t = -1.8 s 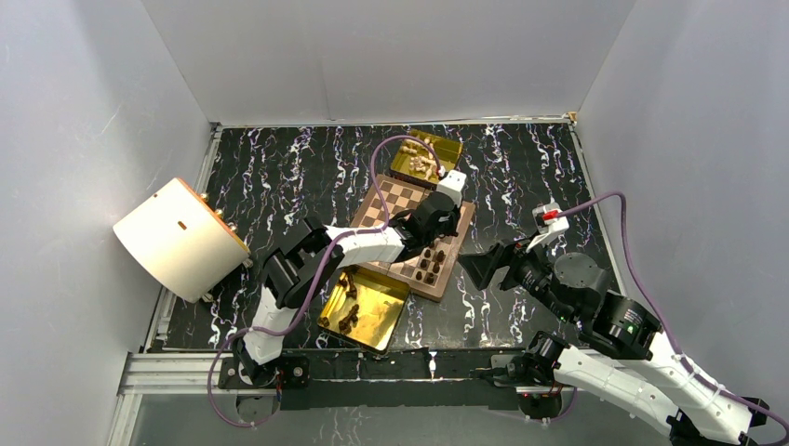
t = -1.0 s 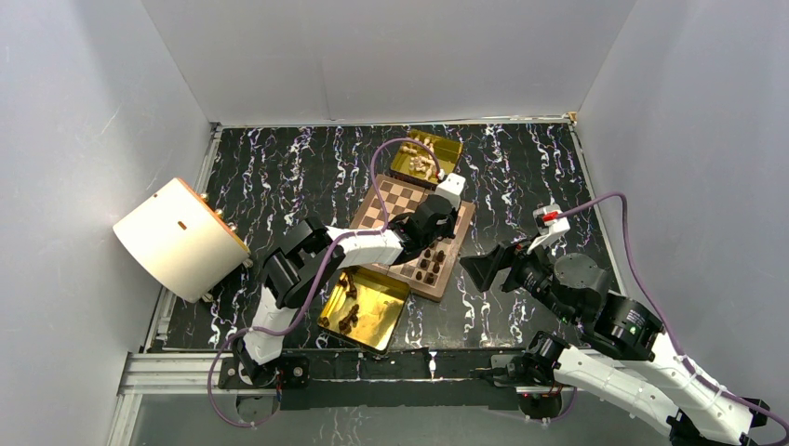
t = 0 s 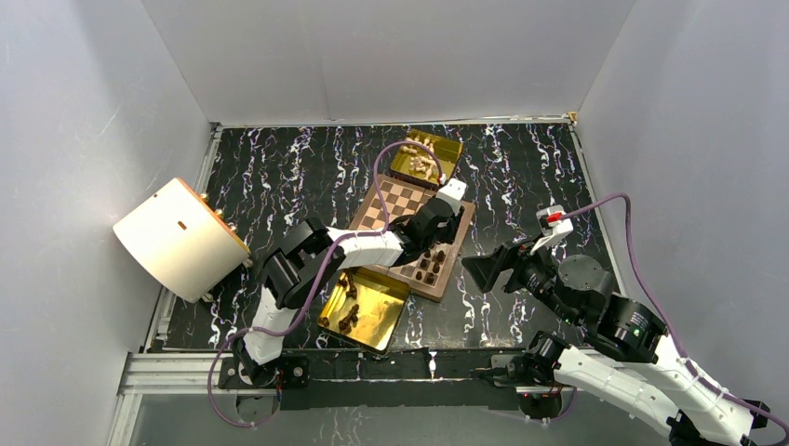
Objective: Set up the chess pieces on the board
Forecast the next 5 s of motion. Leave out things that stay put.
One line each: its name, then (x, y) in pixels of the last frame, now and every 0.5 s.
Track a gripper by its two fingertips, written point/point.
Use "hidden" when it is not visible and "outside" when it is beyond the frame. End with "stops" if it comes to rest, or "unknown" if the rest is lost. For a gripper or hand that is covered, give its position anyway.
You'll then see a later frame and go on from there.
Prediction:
robot's left gripper: (447, 219)/(456, 223) (441, 213)/(458, 220) (376, 181)/(408, 179) (332, 213)/(368, 213) (279, 232)/(317, 231) (258, 232)/(297, 232) stops
robot's right gripper: (463, 257)/(493, 249) (462, 258)/(491, 250) (450, 258)/(478, 253) (420, 267)/(431, 265) (378, 275)/(385, 273) (349, 277)/(353, 273) (342, 281)/(347, 274) (342, 286)/(346, 279) (341, 287)/(345, 280) (342, 283)/(344, 281) (347, 269)/(348, 267)

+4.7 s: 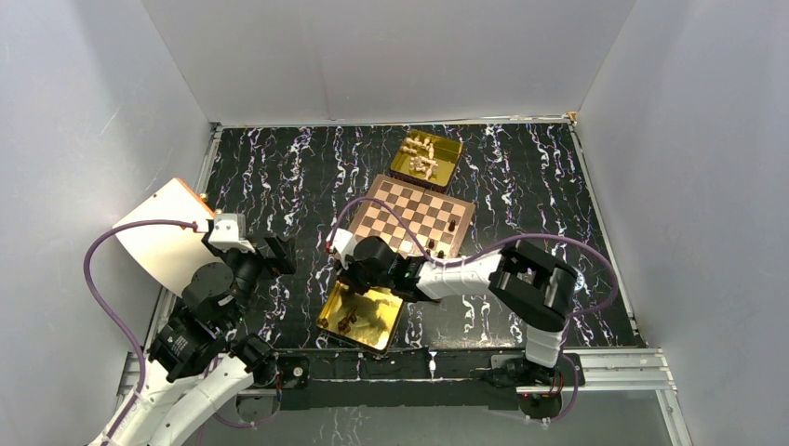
robot's left gripper: (255, 233)/(294, 233) (255, 233)/(294, 233) (256, 233)/(294, 233) (263, 255)/(297, 243) (281, 255)/(312, 248) (291, 263)/(315, 266) (299, 249)/(321, 262) (294, 264)/(307, 277) (293, 283)/(300, 292) stops
robot's right gripper: (341, 279)/(342, 277) (355, 261)/(355, 260) (382, 244)/(384, 243) (374, 249)/(377, 247) (393, 252)/(395, 250) (403, 253)/(405, 251) (414, 252)/(416, 250) (423, 254)/(425, 251) stops

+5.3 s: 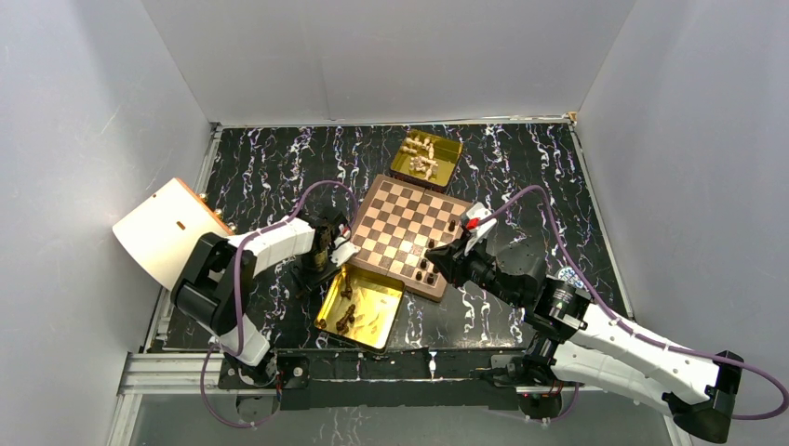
dark chess pawn: (301, 293) (303, 283) hidden hidden (376, 198) (381, 199) (381, 200) hidden hidden (436, 204) (444, 204)
robot's left gripper: (298, 287)/(304, 295) (302, 286)/(305, 290) (336, 234)/(340, 236) (362, 194)/(364, 192) (376, 195)/(375, 190) (378, 197)/(377, 193) (378, 200)/(376, 194) (369, 204)/(380, 184) (315, 215)/(349, 221) (295, 234)/(331, 244) (285, 231)/(322, 241)
robot's right gripper: (427, 252)/(430, 250) (431, 256)/(434, 254) (422, 254)/(427, 250) (398, 233)/(403, 225) (372, 217)/(378, 205) (375, 205)/(382, 194) (379, 200)/(380, 198) (407, 199)/(409, 197) (430, 182)/(433, 182) (436, 201)/(438, 200) (444, 202)/(446, 201)

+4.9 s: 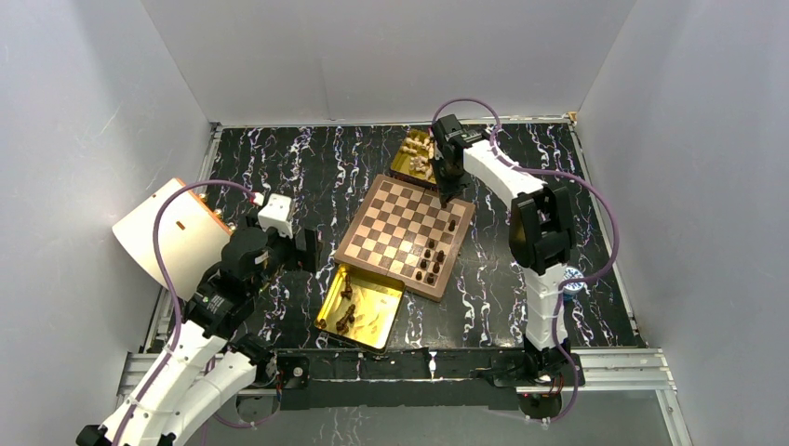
robot's left gripper: (285, 231)/(322, 241) (286, 231)/(323, 241) (286, 231)/(323, 240) (286, 231)/(323, 240) (286, 231)/(323, 240) (286, 231)/(323, 240) (285, 232)/(322, 240) (270, 237)/(309, 240) (247, 234)/(288, 233) (227, 237)/(269, 232) (225, 237)/(267, 232)
robot's right gripper: (443, 201)/(445, 201) (446, 202)/(448, 202) (446, 205)/(448, 204) (447, 204)/(448, 204) (446, 205)/(452, 204) (443, 205)/(454, 204) (441, 192)/(453, 191) (405, 217)/(413, 215) (352, 267)/(360, 264) (336, 296)/(341, 290) (336, 294)/(340, 287)

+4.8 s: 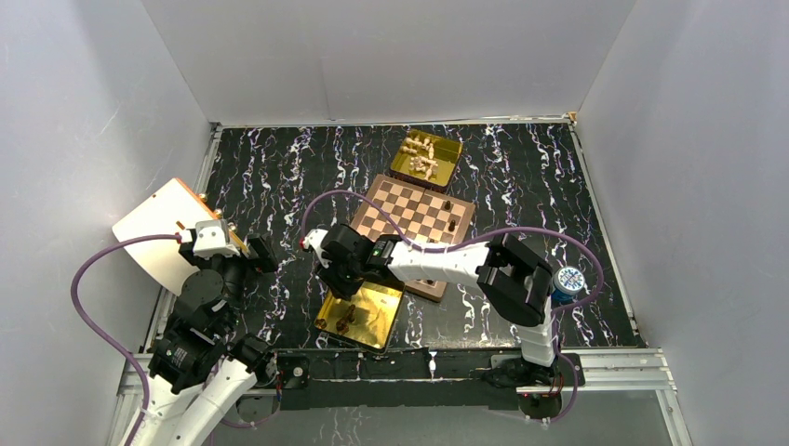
dark chess pawn: hidden hidden hidden hidden (360, 254) hidden hidden (354, 219) (359, 235) (363, 246) (363, 252)
robot's left gripper: (225, 237)/(267, 232) (225, 237)/(267, 232) (225, 237)/(267, 232) (228, 236)/(270, 231) (263, 236)/(298, 235) (316, 233)/(340, 235) (339, 223)/(355, 224) (348, 219)/(353, 220) (357, 236)/(360, 238) (363, 250)/(366, 253) (360, 247)/(363, 250)
robot's right gripper: (335, 295)/(339, 289) (338, 294)/(342, 287) (342, 292)/(345, 287) (343, 288)/(344, 287) (349, 265)/(351, 264) (350, 215)/(351, 215) (350, 208)/(351, 208) (349, 208)/(351, 208) (359, 228)/(360, 227) (366, 244)/(367, 243) (361, 257)/(366, 255)

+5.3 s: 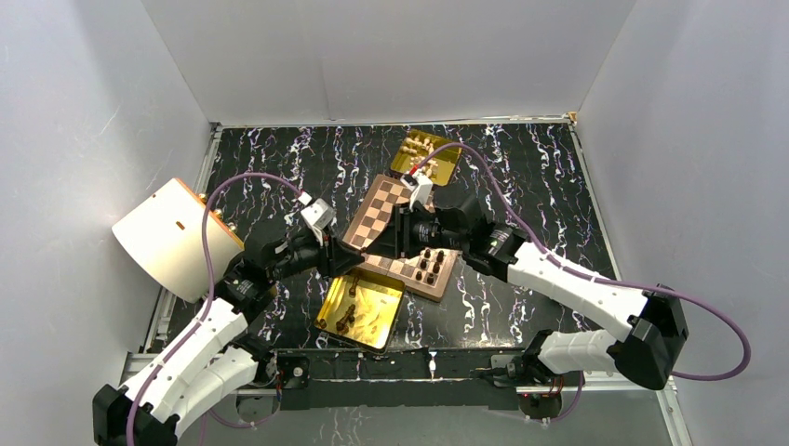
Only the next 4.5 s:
dark chess pawn: (362, 254) (364, 256) (363, 257) (369, 255) (401, 237) (435, 215) (439, 211) stops
robot's left gripper: (361, 254)/(364, 257) (365, 258)/(367, 262) (364, 259)/(367, 263) (358, 250)/(370, 267) (334, 246)/(360, 263) (308, 238)/(341, 251) stops
robot's right gripper: (367, 248)/(373, 246) (366, 253)/(372, 252) (365, 254)/(369, 253) (367, 253)/(368, 252) (411, 227)/(411, 227) (438, 212)/(438, 212) (440, 204)/(441, 203) (445, 207)/(445, 207) stops

